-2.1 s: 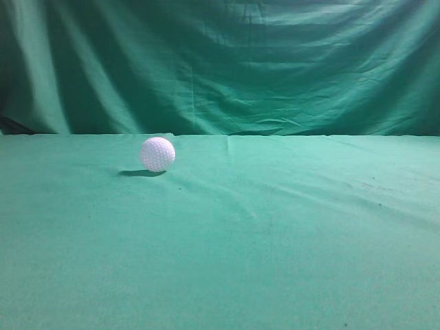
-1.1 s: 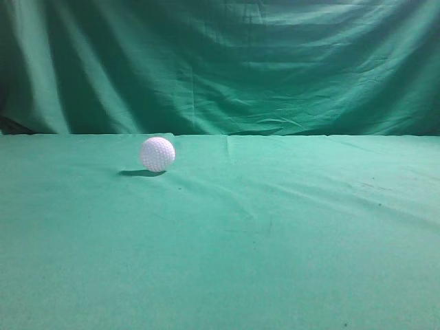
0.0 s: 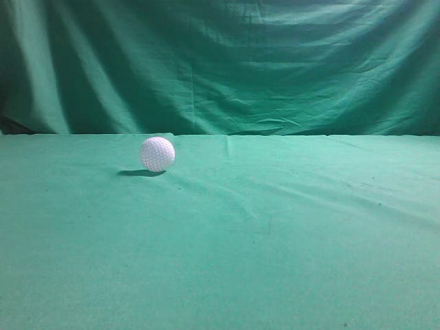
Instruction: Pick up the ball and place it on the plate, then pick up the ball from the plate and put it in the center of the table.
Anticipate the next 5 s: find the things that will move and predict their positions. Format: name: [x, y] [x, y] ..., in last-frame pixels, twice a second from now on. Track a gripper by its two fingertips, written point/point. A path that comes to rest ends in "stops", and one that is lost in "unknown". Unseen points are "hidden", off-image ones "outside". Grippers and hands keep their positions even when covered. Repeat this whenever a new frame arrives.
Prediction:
white dimpled ball: [157, 154] [157, 154] [157, 154] [157, 154] [157, 154] [157, 154] [157, 154] [156, 154] [153, 148] [126, 60] hidden
left gripper: outside outside outside outside [101, 52]/[115, 44] [138, 104]/[163, 102] [128, 133]/[178, 133] [131, 153]/[179, 158] [140, 154]/[171, 157] [112, 69]/[144, 66] outside

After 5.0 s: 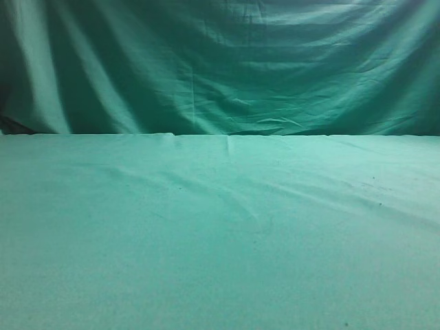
white dimpled ball: hidden hidden hidden hidden hidden hidden [167, 183] [273, 187] [352, 183] [350, 181] [343, 181]

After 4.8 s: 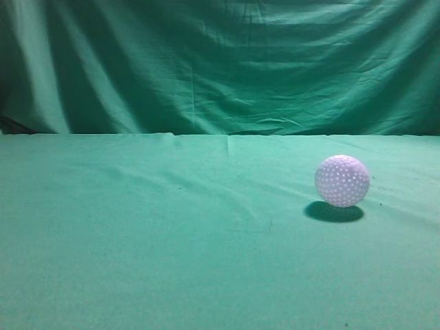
white dimpled ball: [342, 181] [343, 181] [343, 181] [345, 180] [311, 132] [234, 92] [177, 120] [161, 149] [160, 153] stops
right gripper: outside [384, 111]/[422, 109] [310, 156]/[388, 153] [318, 184]/[374, 180] [286, 145]/[330, 145] [212, 100]/[251, 104] [156, 128]/[194, 130] [136, 160]/[182, 157] [145, 72]/[175, 71] outside outside

